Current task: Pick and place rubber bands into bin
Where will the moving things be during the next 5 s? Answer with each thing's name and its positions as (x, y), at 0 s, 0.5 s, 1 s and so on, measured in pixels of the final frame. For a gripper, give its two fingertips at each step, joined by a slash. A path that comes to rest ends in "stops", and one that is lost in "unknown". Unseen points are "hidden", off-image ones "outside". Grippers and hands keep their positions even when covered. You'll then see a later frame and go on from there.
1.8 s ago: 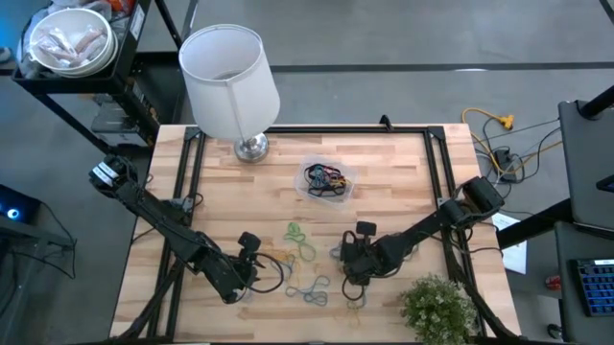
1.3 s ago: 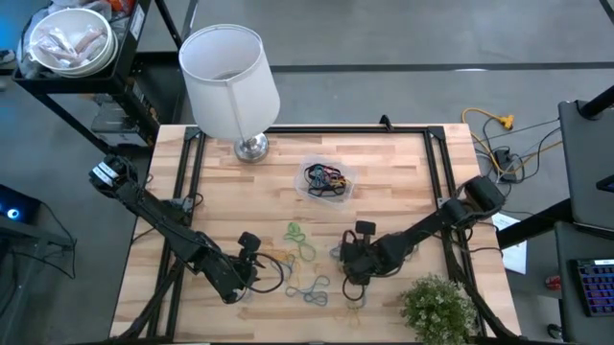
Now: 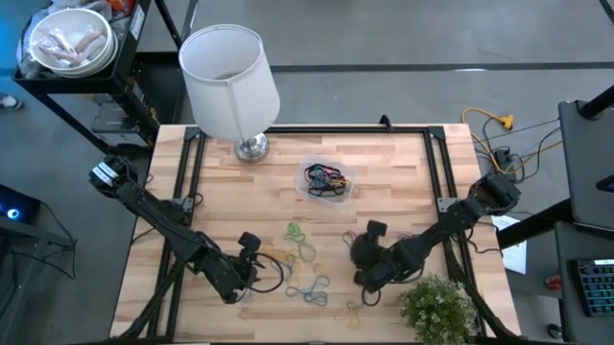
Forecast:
light blue rubber band: hidden hidden hidden hidden (336, 242) (325, 230) hidden hidden (318, 176) (322, 177) (325, 178)
robot's left gripper: (265, 269)/(261, 279) (265, 269)/(261, 279) (265, 269)/(261, 279) (265, 268)/(261, 278) (265, 268)/(261, 278) (265, 268)/(261, 278) (265, 268)/(261, 278) (265, 268)/(261, 278) (266, 269)/(262, 279) (275, 262)/(272, 271) (275, 242)/(273, 251)
robot's right gripper: (352, 252)/(354, 241) (349, 249)/(351, 240) (350, 250)/(352, 242) (349, 252)/(349, 252) (337, 250)/(337, 250) (324, 232)/(324, 232) (317, 174)/(317, 174) (321, 157)/(321, 157) (322, 167)/(324, 163) (320, 203)/(320, 195) (329, 253)/(327, 246)

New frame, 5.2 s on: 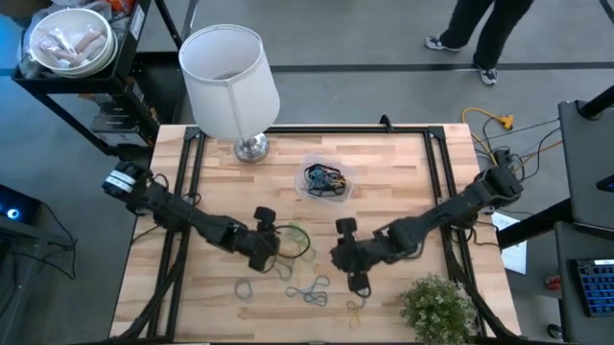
light green rubber band: (295, 237) (295, 237) (294, 237) (293, 232) (297, 209) (313, 177) stops
robot's left gripper: (281, 234)/(279, 243) (288, 232)/(286, 241) (287, 234)/(287, 235) (292, 227)/(292, 227) (303, 203)/(303, 203) (313, 171)/(313, 171) (319, 168)/(319, 168) (318, 163)/(319, 168) (300, 178)/(301, 185) (269, 195)/(269, 203) (260, 198)/(261, 206)
robot's right gripper: (332, 260)/(330, 254) (334, 265)/(333, 260) (334, 265)/(333, 261) (335, 264)/(334, 260) (335, 264)/(335, 260) (336, 264)/(335, 260) (336, 264)/(335, 260) (337, 263)/(336, 260) (341, 257)/(341, 254) (342, 245)/(343, 242) (342, 245)/(343, 239)

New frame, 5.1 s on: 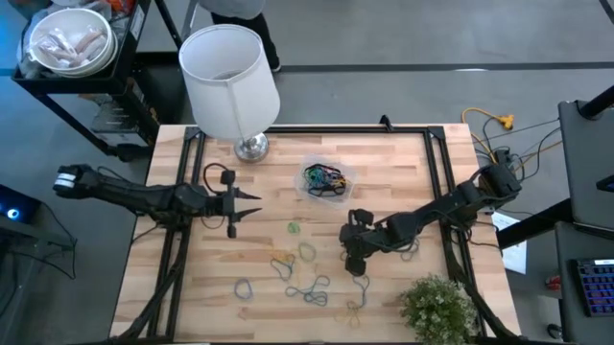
dark green rubber band: (350, 246) (350, 246) (349, 246) (346, 247) (334, 237) (324, 217) (317, 194) (312, 175) stops
robot's left gripper: (261, 198)/(261, 206) (263, 199)/(264, 207) (263, 199)/(264, 207) (263, 199)/(264, 207) (263, 199)/(264, 207) (263, 199)/(264, 207) (263, 199)/(264, 207) (263, 199)/(264, 207) (261, 215)/(260, 223) (261, 246)/(259, 254) (254, 277)/(251, 284)
robot's right gripper: (343, 245)/(344, 239) (343, 248)/(344, 242) (345, 247)/(346, 243) (345, 243)/(345, 243) (326, 233)/(326, 233) (317, 192)/(317, 192) (323, 169)/(323, 169) (321, 177)/(321, 175) (322, 188)/(324, 180) (322, 226)/(322, 218) (325, 242)/(324, 236)

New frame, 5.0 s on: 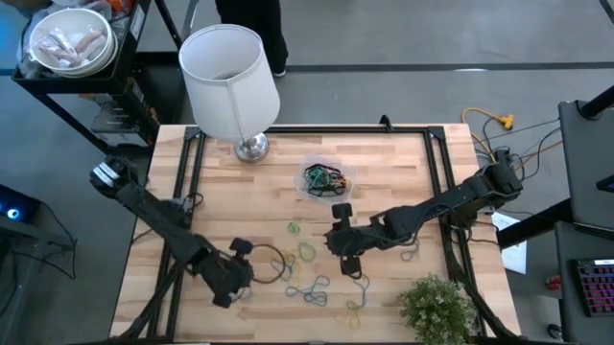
small blue rubber band: (244, 288) (244, 288) (244, 288) (244, 288) (253, 275) (268, 253) (291, 214) (316, 172) (323, 177) stops
robot's left gripper: (254, 277)/(251, 284) (245, 276)/(243, 284) (240, 277)/(239, 285) (239, 283)/(239, 283) (247, 266)/(247, 266) (267, 245)/(267, 245) (288, 208)/(288, 208) (316, 178)/(316, 178) (319, 170)/(319, 170) (319, 168)/(320, 173) (306, 187)/(306, 194)
robot's right gripper: (325, 242)/(324, 236) (325, 241)/(324, 237) (325, 241)/(324, 237) (325, 241)/(324, 236) (325, 241)/(324, 237) (325, 241)/(324, 237) (329, 240)/(329, 236) (334, 240)/(334, 237) (335, 241)/(334, 238) (335, 241)/(335, 238) (344, 241)/(344, 238)

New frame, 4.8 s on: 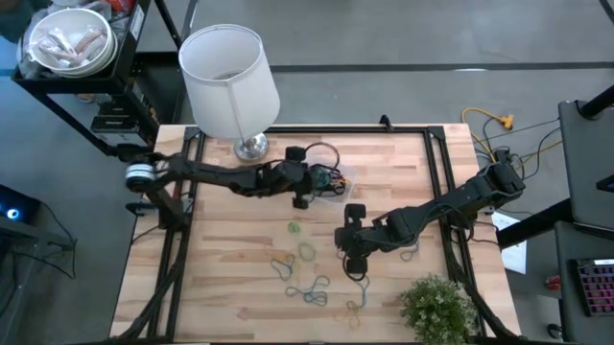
grey-blue rubber band: (409, 246) (409, 246) (409, 246) (409, 246) (409, 246) (409, 246) (409, 246) (409, 246) (409, 246) (399, 241) (374, 229)
robot's left gripper: (317, 169)/(318, 176) (282, 217)/(281, 224) (267, 217)/(266, 225) stops
robot's right gripper: (338, 241)/(338, 238) (359, 244)/(359, 241) (386, 246)/(388, 243) (397, 245)/(400, 241) (398, 247)/(402, 242) (398, 244)/(402, 240) (404, 240)/(407, 235) (401, 241)/(404, 238) (400, 240)/(401, 238) (395, 239)/(395, 239) (364, 229)/(364, 229)

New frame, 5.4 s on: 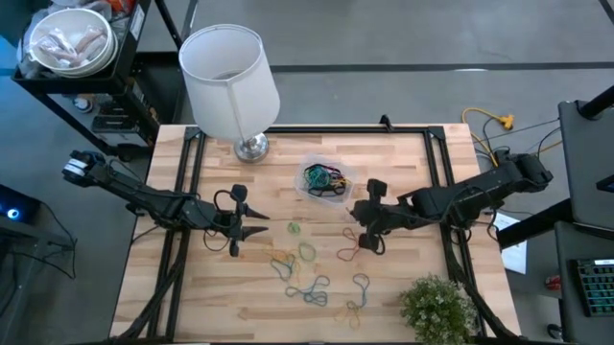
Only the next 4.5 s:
grey-blue rubber band: (354, 219) (337, 192) (320, 182) hidden hidden (323, 179) stops
small green rubber band: (294, 228) (294, 228) (294, 228) (294, 228) (294, 228) (294, 228) (294, 228) (295, 227) (300, 219) (305, 214)
robot's left gripper: (269, 219)/(268, 227) (269, 219)/(268, 227) (269, 219)/(268, 227) (269, 219)/(268, 227) (266, 225)/(265, 233) (282, 232)/(280, 239) (293, 227)/(291, 233) (293, 223)/(292, 228) (294, 224)/(294, 224) (307, 205)/(307, 205)
robot's right gripper: (351, 213)/(351, 213) (338, 186)/(338, 186) (329, 168)/(329, 168) (330, 174)/(331, 173) (324, 190)/(326, 182) (325, 231)/(325, 224) (332, 251)/(332, 245) stops

